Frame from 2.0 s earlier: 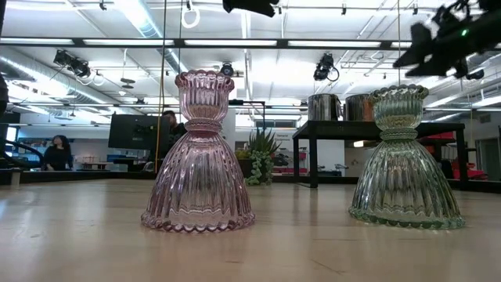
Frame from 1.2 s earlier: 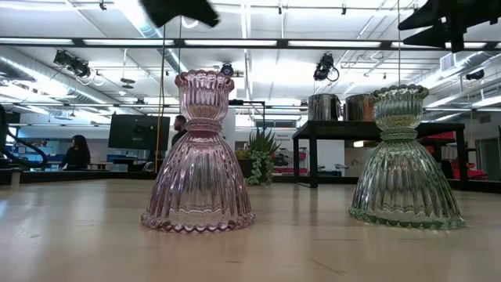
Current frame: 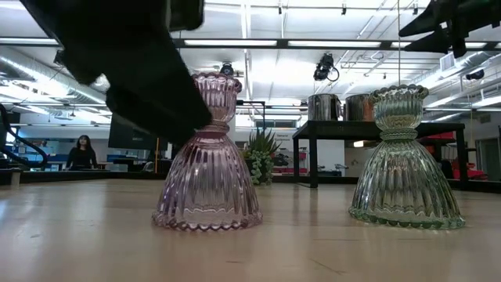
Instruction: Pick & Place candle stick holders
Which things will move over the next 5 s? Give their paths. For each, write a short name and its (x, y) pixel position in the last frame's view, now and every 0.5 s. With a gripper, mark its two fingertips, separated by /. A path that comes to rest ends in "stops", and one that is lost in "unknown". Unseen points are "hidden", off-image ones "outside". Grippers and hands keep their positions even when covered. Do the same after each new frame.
pink glass candlestick holder: (208, 153) (212, 152) (235, 121) (263, 20) (269, 12) (275, 6) (269, 11) (265, 12) (263, 4) stops
robot's left gripper: (199, 150)/(205, 125) (220, 152)/(223, 134) (245, 121)/(250, 111) (260, 7)/outside outside outside (267, 9)/outside (267, 9)/outside outside stops
robot's right gripper: (397, 37)/(404, 50) (398, 41)/(404, 53) (398, 33)/(398, 49) (403, 14)/(390, 38) (366, 4)/(350, 30) (311, 0)/(303, 24) (266, 1)/(260, 27) outside/(267, 24) outside/(263, 15) outside/(264, 10) outside/(251, 18)

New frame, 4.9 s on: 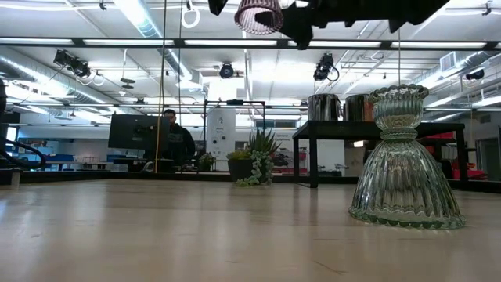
pink glass candlestick holder: (260, 5) (263, 7) (273, 12) (324, 22) (375, 62) (372, 92) (372, 102) stops
robot's right gripper: outside/(257, 17) outside/(240, 24) (244, 5)/(246, 28) (296, 20)/(304, 31) (354, 66)/(368, 73) (359, 100)/(375, 106) (351, 110)/(367, 116) (350, 117)/(366, 122) (348, 111)/(369, 118) (351, 100)/(369, 105) (356, 79)/(375, 85)

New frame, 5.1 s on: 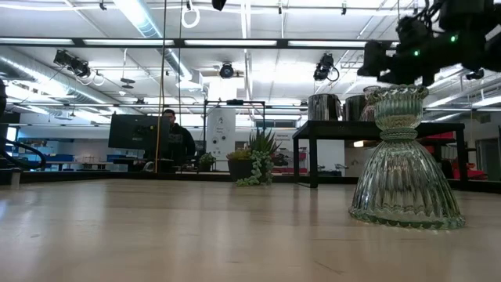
green glass candlestick holder: (406, 157) (406, 157) (406, 157) (406, 157) (406, 157) (404, 157) (396, 157) (380, 128) (345, 61) (331, 63) (335, 92)
robot's left gripper: outside outside (331, 38)/(336, 13) (329, 35)/(335, 9) (329, 34)/(335, 8) (329, 34)/(335, 8) (328, 35)/(334, 8) (327, 34)/(333, 6) (327, 34)/(334, 6) (327, 32)/(334, 2) (327, 30)/outside
robot's right gripper: (356, 73)/(375, 79) (347, 9)/(361, 22) (364, 5)/(361, 27) (418, 49)/(390, 81) (458, 66)/(412, 110) (450, 83)/(401, 126) (373, 109)/(352, 135) (351, 121)/(346, 131) (327, 35)/(330, 42) (320, 53)/(325, 56) (325, 83)/(330, 85)

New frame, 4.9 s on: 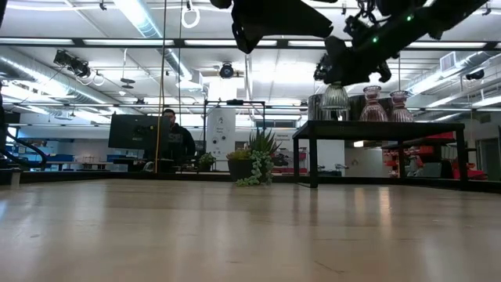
green glass candlestick holder: (335, 90) (334, 100) stops
robot's left gripper: (327, 30)/outside (327, 30)/outside (327, 29)/outside (327, 29)/outside (327, 29)/outside (297, 66)/(298, 62) (173, 39)/(162, 28) (140, 89)/(129, 80) (131, 86)/(115, 73) (115, 96)/(98, 84) (116, 75)/(98, 59)
robot's right gripper: (324, 80)/(330, 82) (325, 91)/(330, 93) (318, 91)/(329, 95) (316, 81)/(326, 86) (323, 38)/(328, 45) outside/(354, 12) (378, 29)/(375, 38) (388, 29)/(380, 41) (402, 18)/(391, 33) (402, 35)/(394, 47) (396, 28)/(393, 40)

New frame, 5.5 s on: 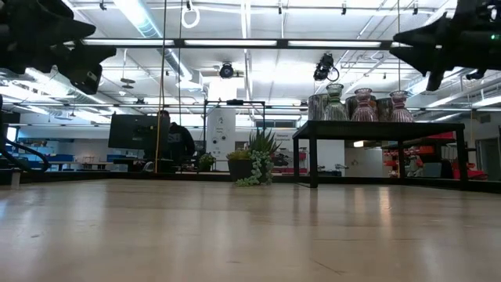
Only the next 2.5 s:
robot's left gripper: (116, 51)/(98, 32) (132, 64)/(122, 49) (135, 59)/(127, 44) (120, 60)/(102, 46) (123, 57)/(107, 43) (123, 57)/(107, 42)
robot's right gripper: (392, 38)/(391, 48) (405, 69)/(395, 76) stops

